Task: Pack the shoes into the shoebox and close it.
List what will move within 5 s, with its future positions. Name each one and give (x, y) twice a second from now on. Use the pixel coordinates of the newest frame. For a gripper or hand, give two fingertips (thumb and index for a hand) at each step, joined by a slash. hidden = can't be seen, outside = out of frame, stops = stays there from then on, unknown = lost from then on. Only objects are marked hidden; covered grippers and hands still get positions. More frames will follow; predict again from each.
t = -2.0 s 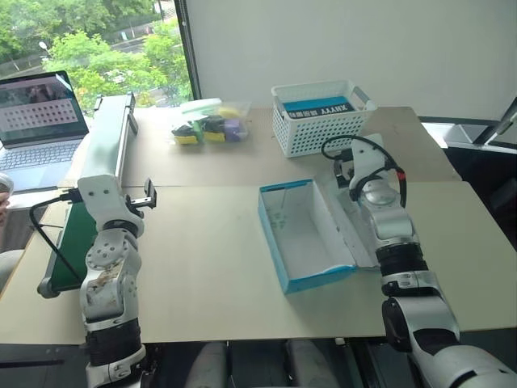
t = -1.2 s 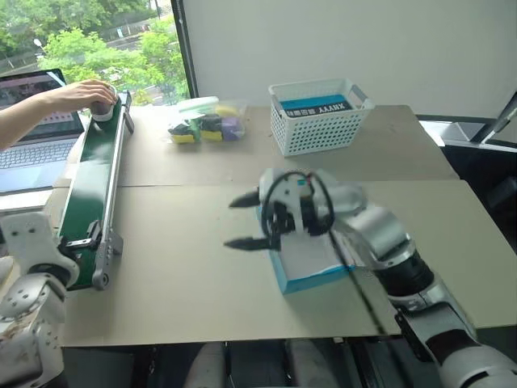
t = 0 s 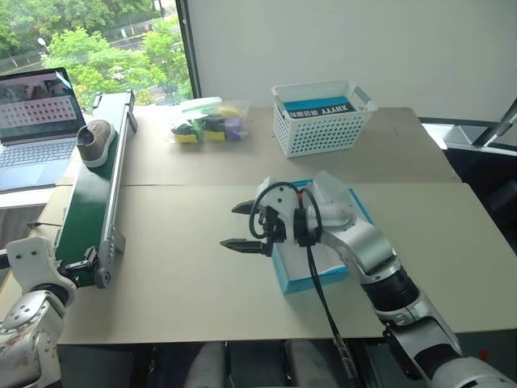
grey sneaker with white sole: (96, 143) (90, 165) (82, 190) (80, 209) (91, 186) (145, 158) (232, 163) (232, 161) (273, 129) (301, 181) (318, 213)
left gripper: (48, 247)/(94, 247) (48, 244)/(93, 245) (45, 242)/(91, 243) (54, 235)/(98, 239) (76, 208)/(111, 211) (127, 183)/(160, 185) (204, 189)/(238, 192) (205, 189)/(240, 192) (212, 198)/(246, 207) (221, 210)/(251, 229) (239, 239)/(260, 276)
right gripper: (220, 242)/(231, 210) (223, 238)/(236, 209) (231, 238)/(243, 209) (230, 234)/(243, 205) (228, 222)/(244, 195) (224, 188)/(241, 180) (222, 154)/(231, 171) (230, 161)/(235, 169) (271, 129)/(274, 137) (297, 176)/(300, 183) (310, 205)/(313, 212)
human hand: outside outside outside outside (2, 196)/(5, 189) outside outside outside outside outside (5, 191)/(7, 200)

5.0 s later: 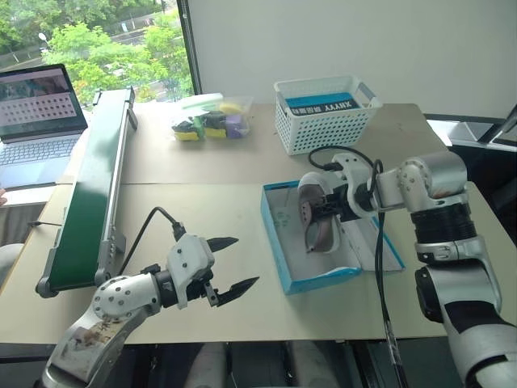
grey sneaker with white sole: (318, 213) (320, 229) (319, 233) stops
grey sneaker with white sole: hidden hidden hidden hidden hidden (92, 89) (101, 104) (100, 120) (95, 142) (89, 166) (83, 190)
left gripper: (239, 239)/(260, 276) (235, 231)/(256, 267) (205, 205)/(234, 232) (113, 203)/(159, 205) (72, 219)/(119, 220) (69, 221)/(117, 223) (74, 221)/(122, 223) (78, 222)/(126, 224) (74, 222)/(122, 224) (66, 224)/(115, 223) (59, 226)/(107, 222)
right gripper: (310, 205)/(313, 212) (301, 207)/(308, 209) (272, 176)/(289, 167) (232, 192)/(250, 167) (220, 219)/(238, 192) (215, 221)/(234, 194) (217, 223)/(237, 197) (220, 224)/(240, 198) stops
human hand: (5, 191)/(7, 200) (4, 192)/(7, 200) outside outside outside (83, 82)/(99, 79) (23, 108)/(35, 110) outside outside outside outside

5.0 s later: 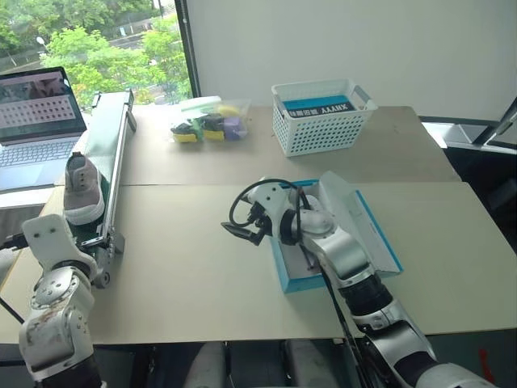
grey sneaker with white sole: (83, 190) (79, 211) (74, 220) (67, 232) (64, 253) (65, 252) (67, 250) (67, 251) (66, 252) (86, 241) (138, 215)
left gripper: (59, 226)/(107, 222) (60, 238)/(103, 239) (72, 232)/(108, 234) (85, 225)/(116, 227) (103, 198)/(150, 196) (84, 218)/(138, 214) (60, 275)/(114, 271) (56, 275)/(107, 270) (52, 274)/(99, 269) (71, 266)/(113, 260) (119, 247)/(156, 240)
right gripper: (221, 224)/(242, 198) (221, 222)/(242, 196) (222, 221)/(242, 195) (223, 221)/(242, 195) (221, 221)/(242, 195) (219, 224)/(239, 198) (217, 230)/(237, 204) (218, 230)/(238, 205) (219, 230)/(239, 205) (221, 221)/(239, 203) (223, 200)/(238, 196)

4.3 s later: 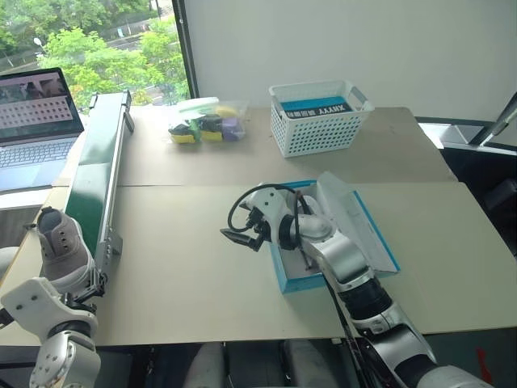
grey sneaker with white sole: (65, 252) (117, 225) (169, 198) (217, 179) (219, 178) (227, 168) (255, 177) (277, 204) (285, 233) (289, 241) (290, 241)
left gripper: (52, 273)/(95, 268) (100, 254)/(138, 248) (147, 235)/(181, 227) (191, 221)/(221, 213) (194, 220)/(224, 214) (200, 216)/(233, 220) (209, 224)/(241, 242) (214, 232)/(244, 257) (216, 234)/(245, 262) (218, 236)/(245, 264) (224, 240)/(249, 271)
right gripper: (220, 230)/(239, 205) (222, 208)/(238, 199) (224, 187)/(237, 193) (226, 169)/(237, 188) (228, 170)/(235, 181) (235, 161)/(240, 169) (261, 165)/(265, 172) (277, 188)/(281, 194) (280, 217)/(284, 222) (269, 183)/(276, 179) (335, 254)/(339, 251)

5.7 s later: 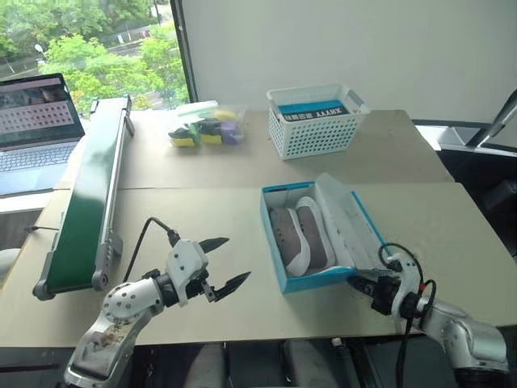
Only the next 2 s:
blue shoebox with hinged lid: (323, 234) (333, 230) (338, 216) (311, 235) (313, 235)
right gripper: (347, 280)/(351, 276) (372, 255)/(379, 251) (388, 234)/(397, 228) (296, 226)/(306, 220) (272, 219)/(292, 206)

